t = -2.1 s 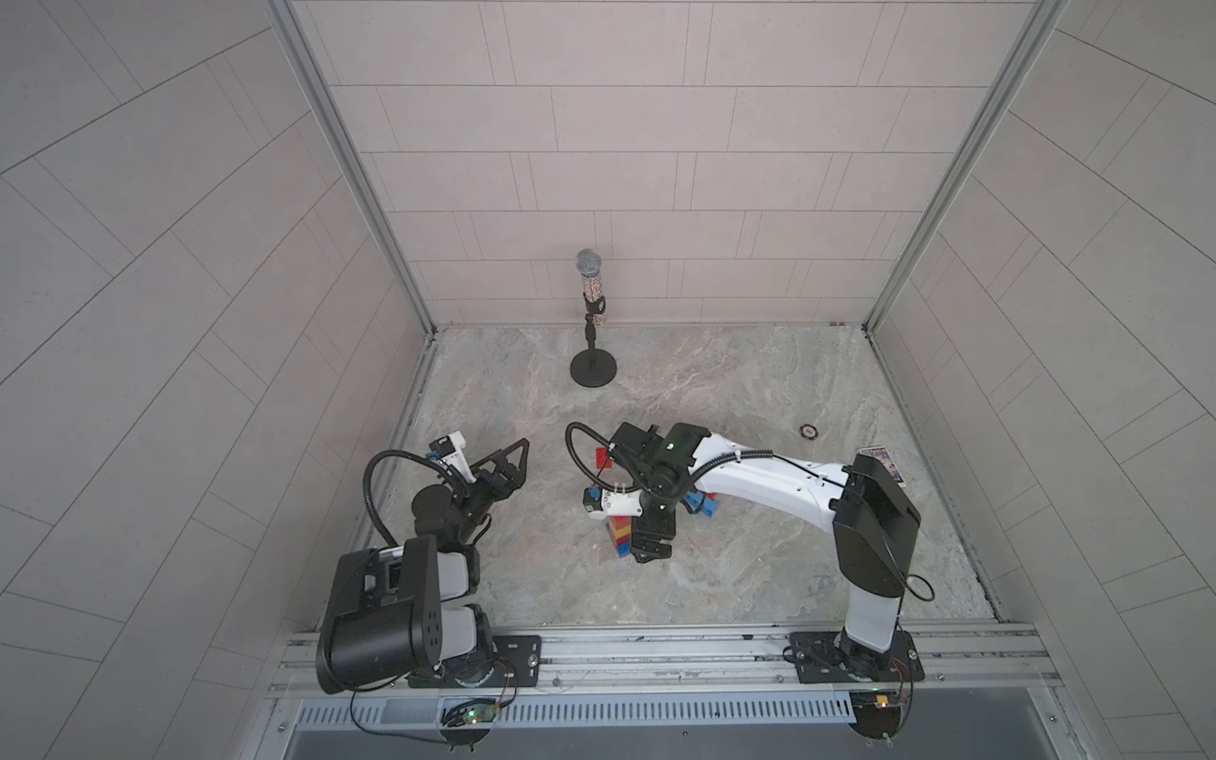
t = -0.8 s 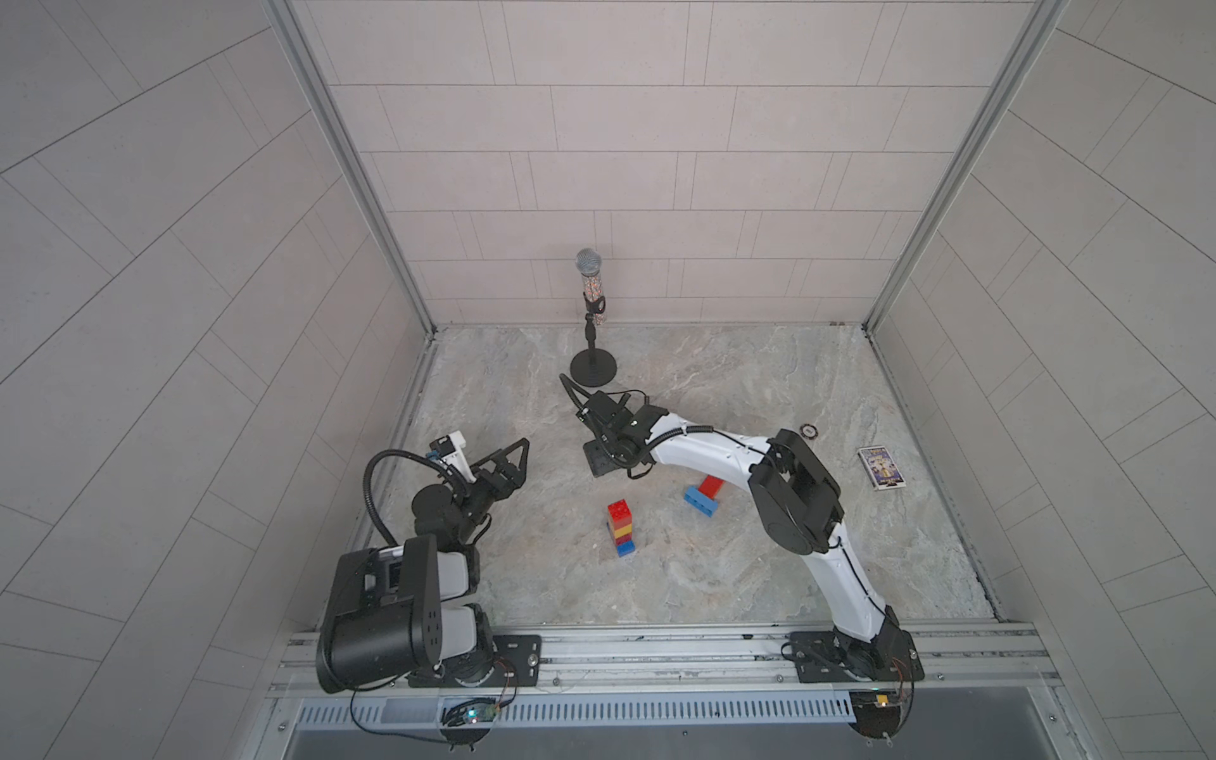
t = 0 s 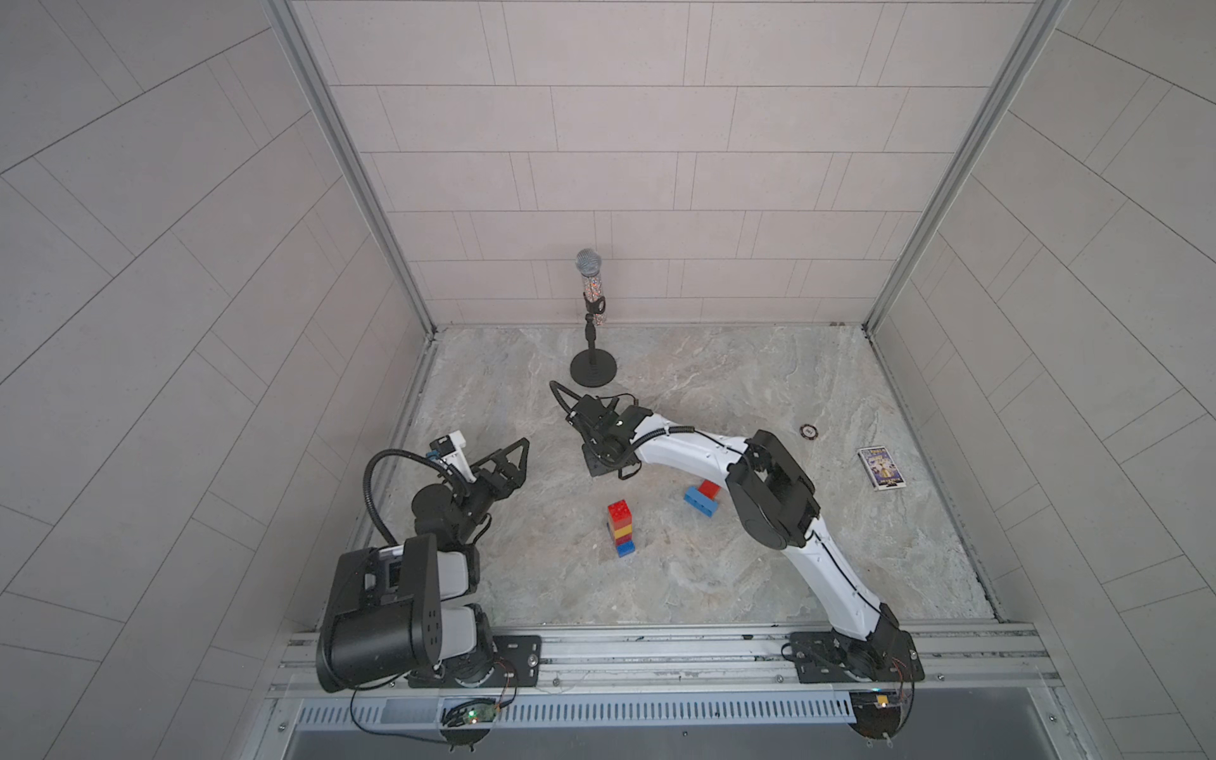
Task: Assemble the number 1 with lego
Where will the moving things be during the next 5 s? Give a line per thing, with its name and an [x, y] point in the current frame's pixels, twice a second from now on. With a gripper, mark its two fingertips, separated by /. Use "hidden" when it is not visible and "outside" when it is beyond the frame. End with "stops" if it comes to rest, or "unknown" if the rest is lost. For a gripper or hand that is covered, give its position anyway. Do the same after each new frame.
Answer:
right gripper: [593, 473]/[606, 469] [616, 464]/[631, 458] [622, 484]/[637, 483] [617, 517]/[632, 523] [613, 523]/[629, 531] [609, 529]/[624, 537] [605, 527]/[620, 534] [601, 514]/[619, 523] [599, 510]/[621, 519] [606, 509]/[631, 518] [616, 508]/[642, 516]

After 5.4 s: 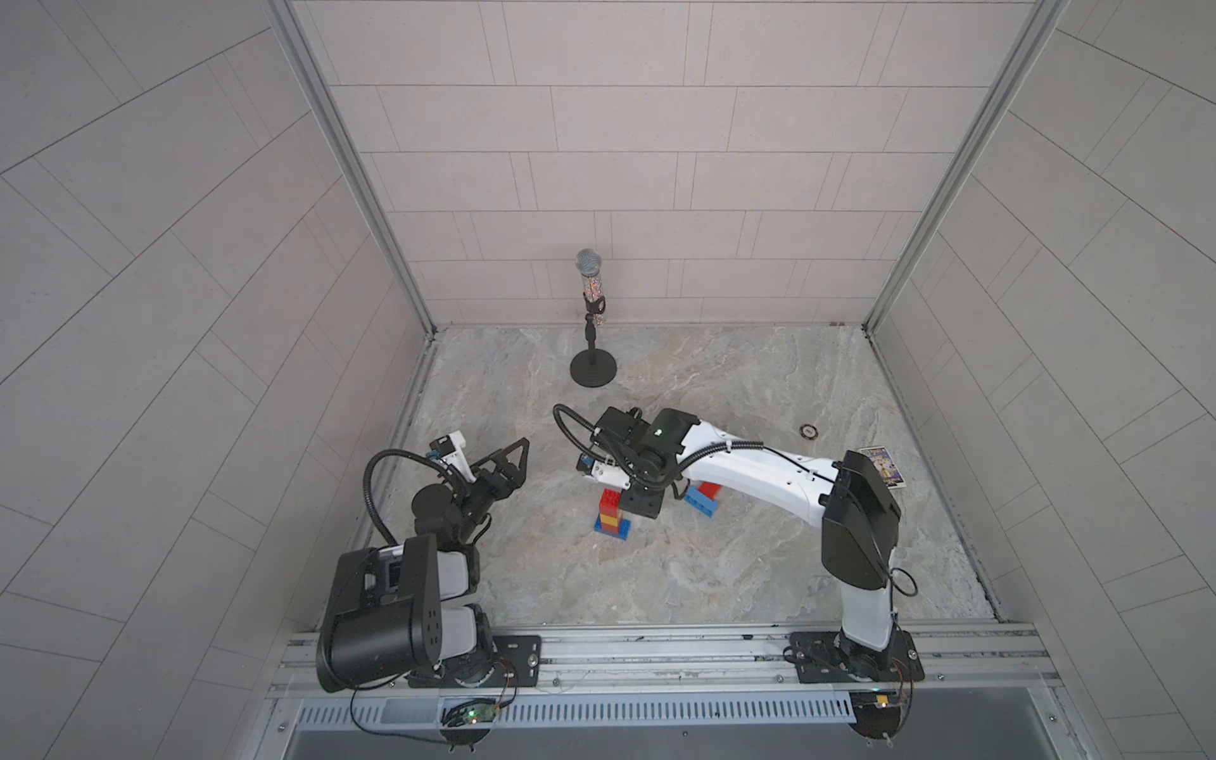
small red lego brick: hidden hidden [652, 479] [629, 464] [600, 464] [592, 467] hidden hidden [587, 467] [596, 460] [627, 452]
left gripper: [526, 441]/[523, 473] [526, 441]/[523, 473] [526, 441]/[523, 473] [526, 441]/[523, 473] [526, 441]/[523, 473] [528, 439]/[524, 472] [528, 439]/[524, 471] [528, 439]/[524, 471] [528, 439]/[524, 471] [557, 428]/[558, 441] [589, 418]/[590, 426]
right gripper: [623, 507]/[652, 515] [635, 486]/[659, 497] [636, 477]/[658, 483] [620, 457]/[636, 461] [614, 464]/[634, 470] [624, 454]/[642, 456] [599, 465]/[618, 471] [580, 470]/[597, 481] [582, 463]/[596, 478] [600, 457]/[601, 471] [630, 448]/[627, 463]

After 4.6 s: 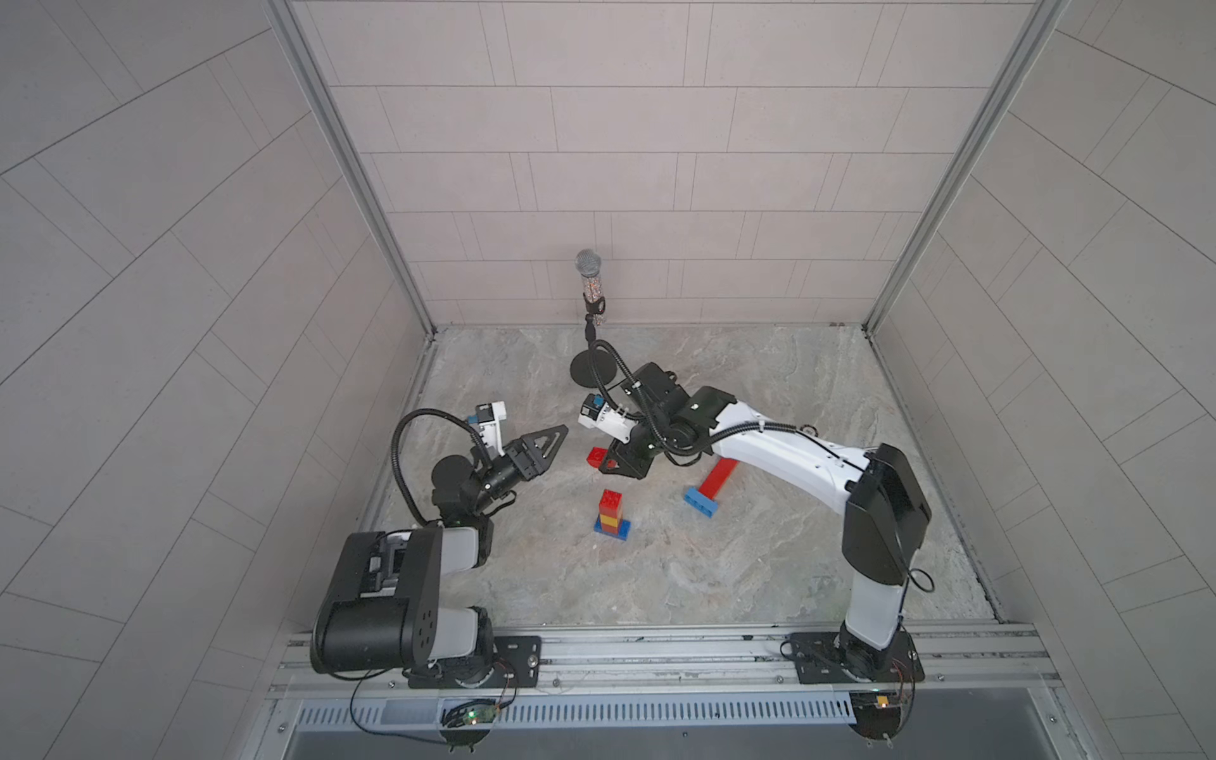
small red lego brick: [599, 458] [635, 450] [617, 454] [606, 450] [602, 451] [597, 452] [594, 451] [591, 448] [591, 448] [592, 439] [603, 415]
left gripper: [564, 426]/[566, 433] [595, 416]/[597, 424] [602, 435]/[602, 445] [578, 443]/[578, 452] [579, 442]/[578, 451] [580, 441]/[579, 451] [583, 440]/[582, 449] [587, 439]/[585, 448] [588, 438]/[586, 448] [587, 427]/[586, 437] [596, 403]/[599, 413]
right gripper: [604, 456]/[602, 469] [636, 446]/[633, 462] [619, 448]/[617, 464] [610, 446]/[608, 462] [605, 447]/[602, 462] [600, 448]/[596, 463] [595, 447]/[591, 463] [591, 445]/[587, 462] [595, 441]/[591, 462] [610, 418]/[606, 445] [614, 383]/[615, 412]

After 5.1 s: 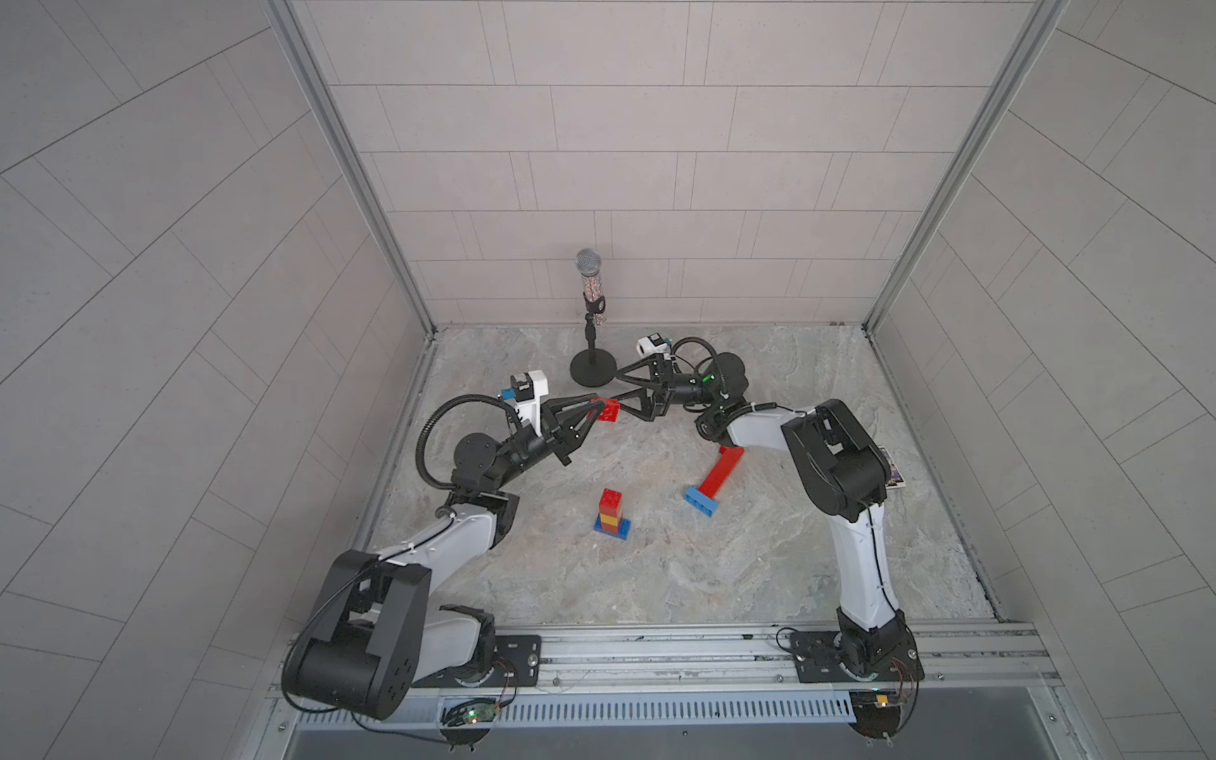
small red lego brick: [606, 408] [608, 409] [608, 412] [611, 411] [611, 411] [610, 412] [609, 411] [607, 414] [616, 427] [635, 457] [645, 468]
left gripper: [599, 397]/[602, 407] [600, 396]/[604, 406] [602, 397]/[606, 407] [604, 397]/[607, 407] [604, 397]/[608, 407] [604, 397]/[608, 407] [603, 397]/[607, 408] [595, 393]/[611, 421] [586, 393]/[607, 420] [576, 406]/[580, 424] [545, 438]/[550, 458]
right gripper: [616, 374]/[617, 403] [617, 388]/[615, 413] [610, 401]/[606, 424] [612, 397]/[615, 420] [612, 397]/[615, 419] [608, 400]/[609, 422] [608, 402]/[609, 421] [609, 408]/[611, 421] [620, 422]/[621, 431] [639, 452]/[634, 463] [649, 464]/[643, 477]

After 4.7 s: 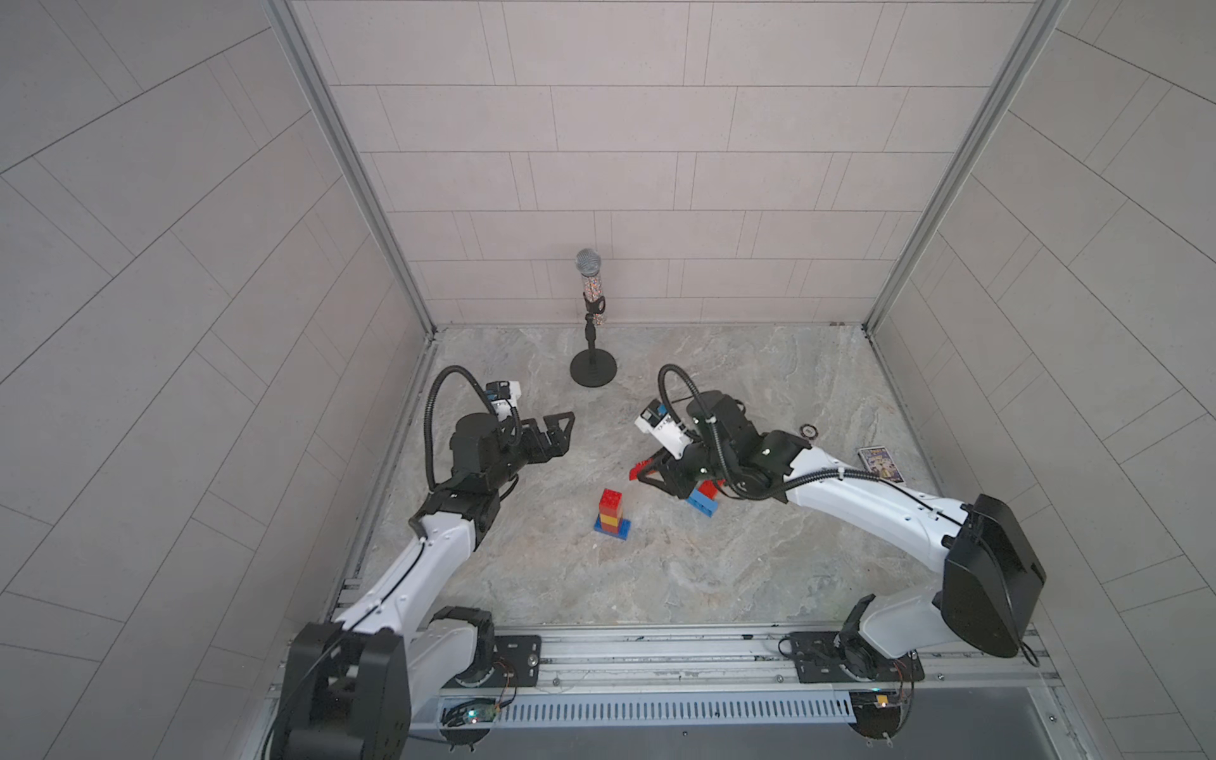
small red lego brick: [642, 469] [646, 467] [645, 471] [645, 474] [644, 477] [644, 477] [640, 475] [638, 475] [638, 471] [629, 459] [611, 483]
left gripper: [572, 412]/[568, 427] [532, 450]/[541, 473] [527, 453]/[546, 469] [522, 457]/[550, 465] [517, 460]/[555, 462] [529, 459]/[564, 466] stops
right gripper: [646, 464]/[638, 477] [650, 464]/[646, 477] [649, 467]/[644, 482] [649, 471]/[642, 487] [648, 475]/[640, 492] [649, 473]/[643, 491] [644, 472]/[637, 487] [643, 471]/[636, 485] [644, 467]/[637, 481] [638, 457]/[633, 472] [622, 480]/[617, 495]

